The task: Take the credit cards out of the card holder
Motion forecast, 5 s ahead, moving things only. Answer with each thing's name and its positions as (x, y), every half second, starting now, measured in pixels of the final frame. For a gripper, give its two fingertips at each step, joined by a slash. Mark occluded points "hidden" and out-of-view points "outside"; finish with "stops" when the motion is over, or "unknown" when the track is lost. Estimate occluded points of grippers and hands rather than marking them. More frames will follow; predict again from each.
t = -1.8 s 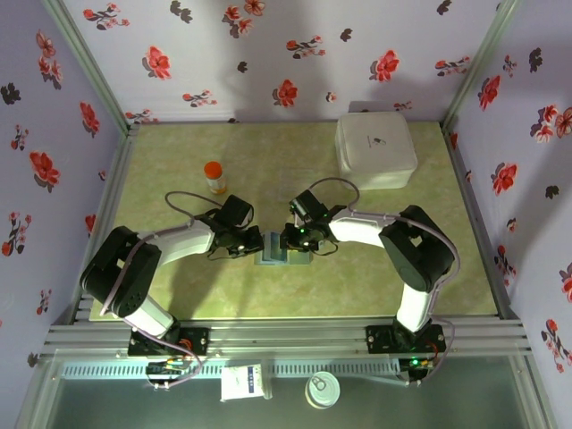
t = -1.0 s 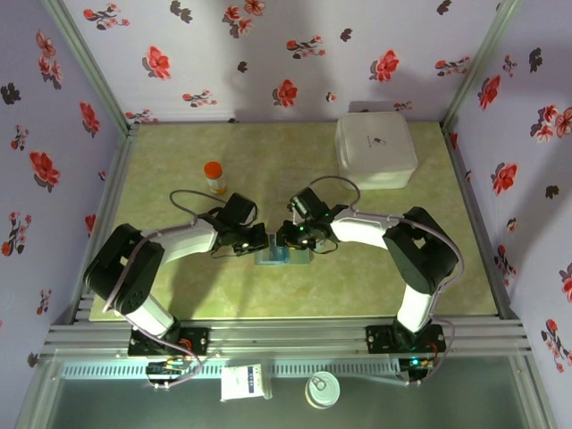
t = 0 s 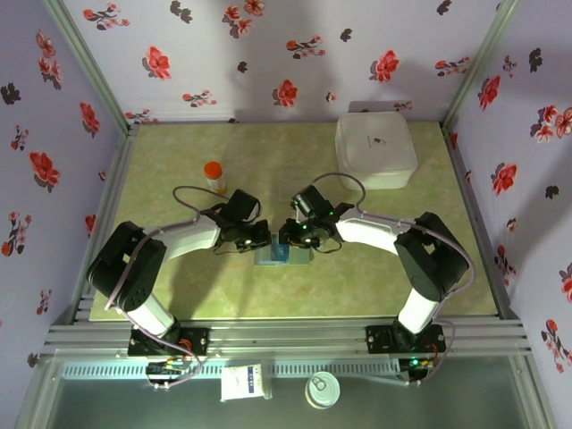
blue credit card: (280, 248) (281, 248) (281, 248) (281, 248) (281, 248) (291, 246) (303, 228) (308, 214) (302, 191) (299, 183) (299, 188)
robot's left gripper: (270, 239)/(270, 239) (274, 243)/(274, 243) (274, 243)/(274, 243) (273, 243)/(273, 243) (273, 242)/(273, 242) (270, 242)/(271, 242) (268, 239)/(270, 238) (263, 237)/(266, 236) (255, 235)/(258, 234) (250, 235)/(253, 233) (246, 235)/(249, 233)
robot's right gripper: (281, 241)/(287, 242) (284, 246)/(292, 248) (285, 246)/(291, 248) (284, 245)/(288, 247) (286, 244)/(288, 245) (297, 242)/(298, 243) (306, 223)/(306, 223) (310, 211)/(310, 211) (301, 186)/(301, 186) (297, 179)/(297, 179) (297, 183)/(297, 183)

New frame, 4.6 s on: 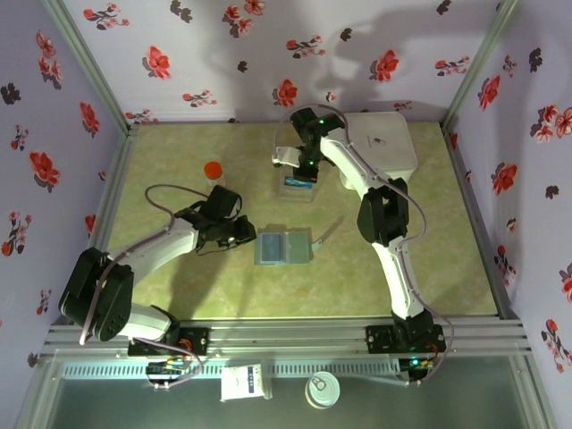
blue credit card: (299, 182) (299, 189) (298, 197) (296, 203) stops
clear plastic tray: (297, 184) (297, 187) (297, 192) stops
robot's left gripper: (249, 234)/(252, 233) (246, 235)/(249, 233) (245, 237)/(248, 235) (243, 239)/(246, 238) (245, 237)/(248, 235) (252, 236)/(255, 235) (258, 243)/(261, 242) (260, 249)/(260, 249) (258, 244)/(258, 243) (256, 249)/(256, 249) (255, 251)/(255, 251)
robot's right gripper: (298, 179)/(298, 179) (297, 186)/(297, 186) (296, 196)/(296, 196) (293, 201)/(293, 200) (292, 189)/(293, 186) (298, 191)/(301, 189) (291, 216)/(295, 216) (278, 235)/(283, 235) (273, 243)/(279, 244) stops

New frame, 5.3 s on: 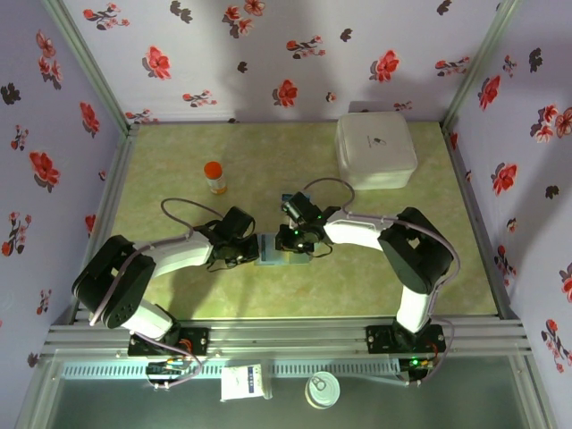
robot's left gripper: (254, 250)/(254, 250) (252, 244)/(256, 242) (259, 246)/(265, 243) (264, 243)/(271, 240) (269, 242)/(274, 240) (277, 235)/(284, 231) (292, 237)/(304, 232) (291, 238)/(303, 233) (262, 238)/(273, 232) (260, 238)/(264, 235) (262, 240)/(262, 240)
robot's right gripper: (278, 248)/(283, 248) (280, 250)/(285, 251) (282, 251)/(284, 251) (283, 250)/(285, 251) (283, 250)/(286, 251) (293, 238)/(296, 239) (310, 238)/(314, 239) (309, 239)/(314, 240) (284, 240)/(289, 241) (276, 241)/(281, 241) (276, 245)/(281, 246)

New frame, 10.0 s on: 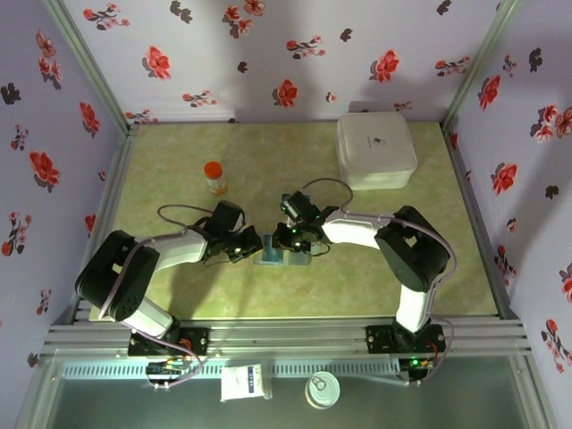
blue credit card: (273, 248) (275, 248) (277, 248) (278, 248) (278, 248) (278, 248) (277, 248) (280, 248) (285, 248) (290, 246) (295, 235)
robot's right gripper: (274, 246)/(279, 247) (278, 247)/(284, 248) (279, 246)/(285, 247) (285, 246)/(291, 247) (284, 246)/(289, 248) (284, 248)/(289, 250) (281, 248)/(285, 249) (280, 246)/(282, 247) (287, 246)/(289, 247) (295, 245)/(295, 245) (300, 237)/(300, 237)

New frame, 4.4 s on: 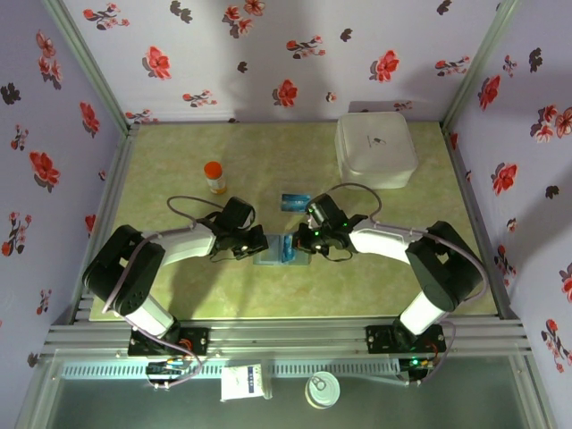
blue credit card: (289, 248) (294, 237) (299, 225) (302, 214) (299, 203) (296, 191) (298, 193) (299, 192) (299, 191) (299, 198) (299, 202)
robot's left gripper: (266, 244)/(266, 244) (264, 238)/(266, 237) (260, 243)/(262, 242) (256, 247)/(256, 247) (253, 245)/(254, 245) (251, 242)/(252, 242) (245, 242)/(247, 242) (245, 244)/(247, 243) stops
robot's right gripper: (293, 246)/(294, 246) (299, 240)/(300, 240) (303, 226)/(303, 225) (308, 217)/(308, 216) (307, 200)/(307, 200) (296, 190)/(296, 189) (301, 194)/(301, 194) (299, 187)/(299, 186) (301, 186)/(301, 186) (300, 194)/(300, 194) (299, 194)/(299, 190)

